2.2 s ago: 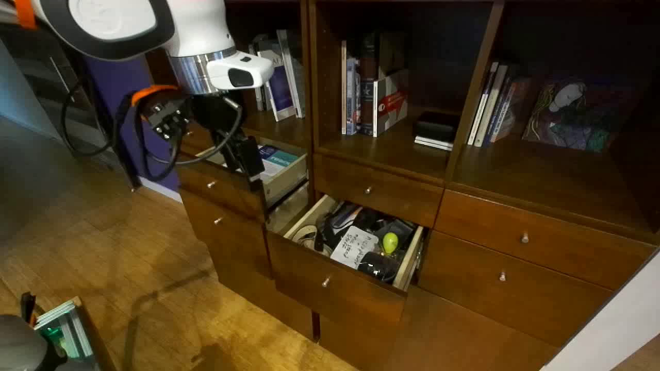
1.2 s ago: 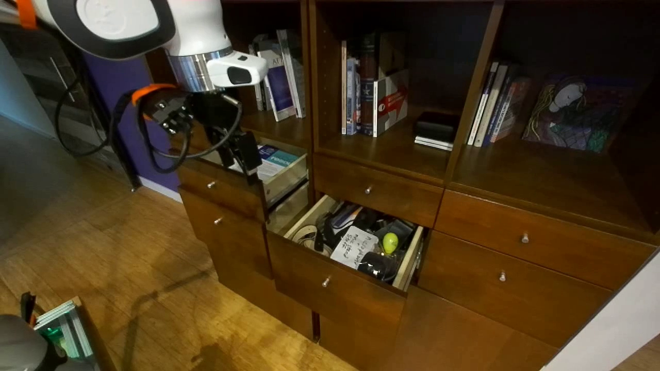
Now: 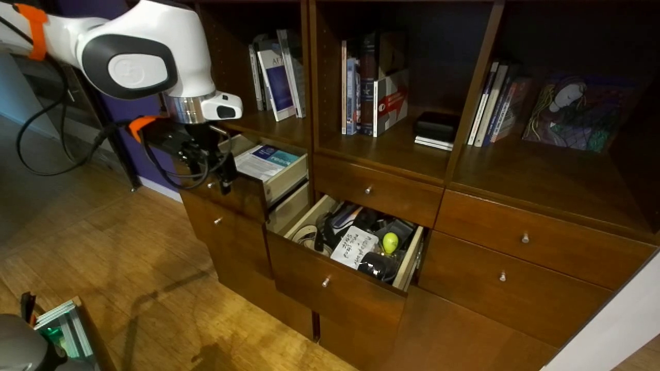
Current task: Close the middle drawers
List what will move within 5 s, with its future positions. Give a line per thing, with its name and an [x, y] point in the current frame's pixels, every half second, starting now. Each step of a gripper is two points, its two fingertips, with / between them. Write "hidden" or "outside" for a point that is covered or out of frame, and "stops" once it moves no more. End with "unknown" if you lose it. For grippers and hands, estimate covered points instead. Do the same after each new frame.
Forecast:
shallow wooden drawer with papers: [243, 175] [243, 175] [245, 173] [248, 171] [252, 168] [256, 165] [258, 163] [261, 161] stops
gripper: [227, 193]/[200, 180] [241, 193]/[215, 181] [252, 192]/[227, 181] [260, 186]/[236, 175] [272, 182]/[249, 172] [274, 181]/[251, 171] [276, 178]/[253, 169] [287, 171]/[264, 163] [293, 166]/[272, 157] [290, 171]/[269, 161] [274, 177]/[252, 167]

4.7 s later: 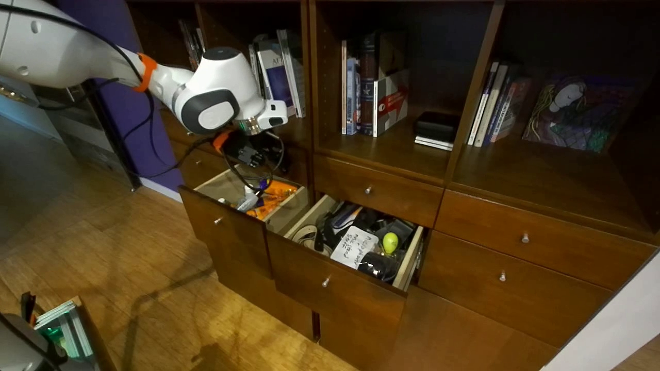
deep wooden drawer with orange items: [243, 213] [243, 213] [243, 213] [243, 213] [243, 213] [249, 209] [254, 204] [260, 199] [265, 195] stops
gripper: [285, 174]/[264, 164] [265, 183]/[244, 171] [242, 204]/[220, 190] [231, 222]/[213, 210] [229, 229]/[222, 224] [242, 223]/[241, 223] [254, 210]/[254, 210] [262, 195]/[262, 195] [268, 190]/[268, 190] [273, 186]/[273, 186] [274, 199]/[269, 197]

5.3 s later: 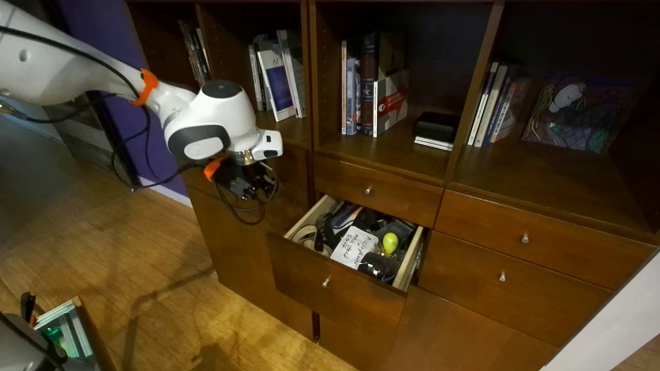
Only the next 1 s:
gripper: [270, 198]/[258, 191] [246, 178]/[223, 163] [225, 170]/[201, 153]

